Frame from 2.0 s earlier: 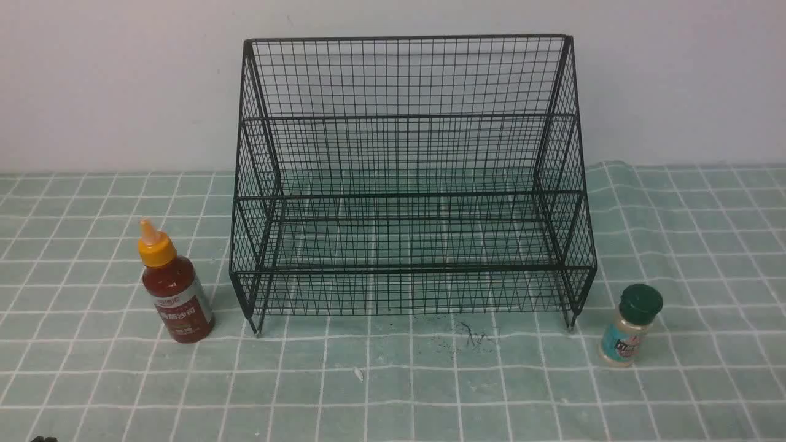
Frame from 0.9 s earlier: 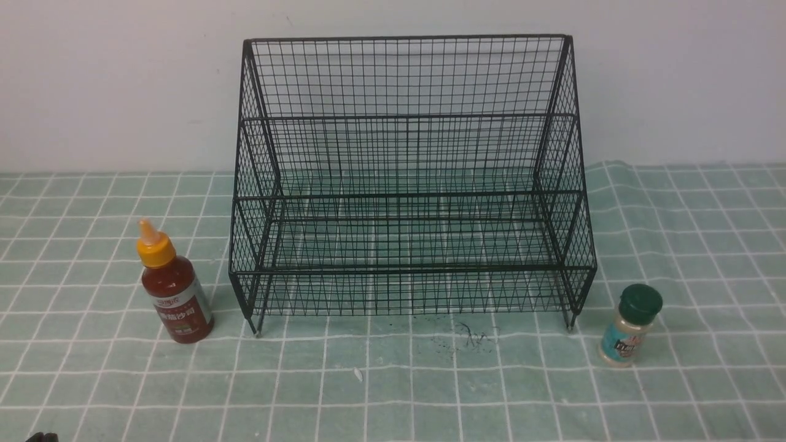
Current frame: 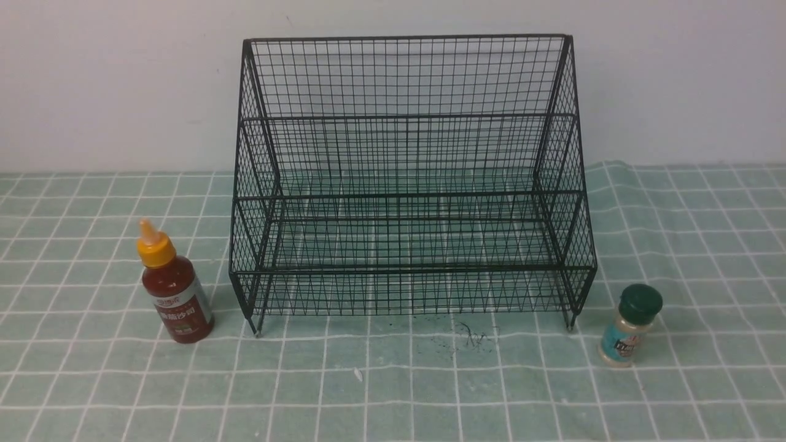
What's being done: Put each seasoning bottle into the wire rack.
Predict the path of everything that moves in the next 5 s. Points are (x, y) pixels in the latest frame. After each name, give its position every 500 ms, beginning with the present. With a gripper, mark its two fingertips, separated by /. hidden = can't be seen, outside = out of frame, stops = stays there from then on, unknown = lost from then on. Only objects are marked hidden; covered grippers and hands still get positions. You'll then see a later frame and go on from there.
red sauce bottle with orange cap: (176, 290) (176, 290) (176, 290) (176, 290) (176, 290) (176, 290) (176, 290) (176, 290) (176, 290) (172, 261) (179, 160)
seasoning shaker with green cap: (630, 325) (630, 325) (630, 325) (622, 277) (603, 155) (555, 228) (534, 260) stops
robot's left gripper: outside (48, 398)/(48, 398) (57, 399)/(57, 399) (58, 395)/(58, 395) (66, 368)/(66, 368) (66, 371)/(66, 371) (68, 352)/(68, 352) (85, 172)/(85, 172) (122, 219)/(185, 225) (147, 246)/(175, 250) (134, 112)/(169, 110)
robot's right gripper: outside outside (651, 298)/(691, 290) (635, 322)/(666, 314) (616, 139)/(653, 125) (535, 240)/(565, 226) (520, 262)/(558, 244) (586, 147)/(637, 124) outside outside outside

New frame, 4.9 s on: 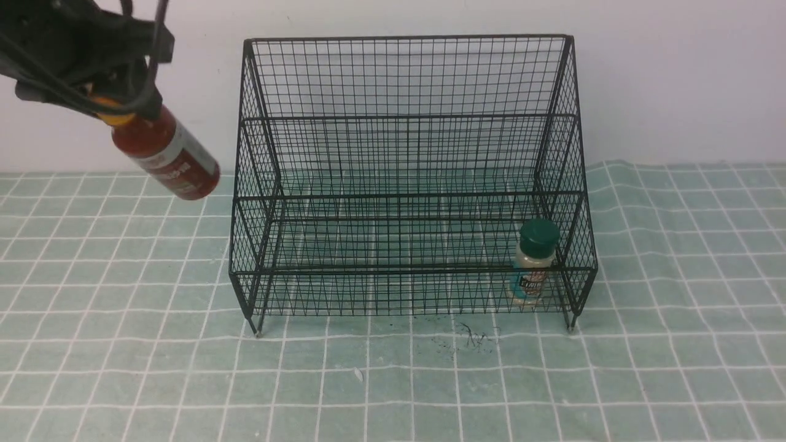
red sauce bottle with orange cap: (158, 146) (262, 215) (276, 257) stops
robot's left gripper: (118, 110)/(153, 109) (235, 175)/(266, 177) (260, 221)/(288, 225) (241, 122)/(269, 126) (88, 255)/(88, 255) (61, 330)/(61, 330) (59, 327)/(59, 327) (44, 433)/(44, 433) outside stops

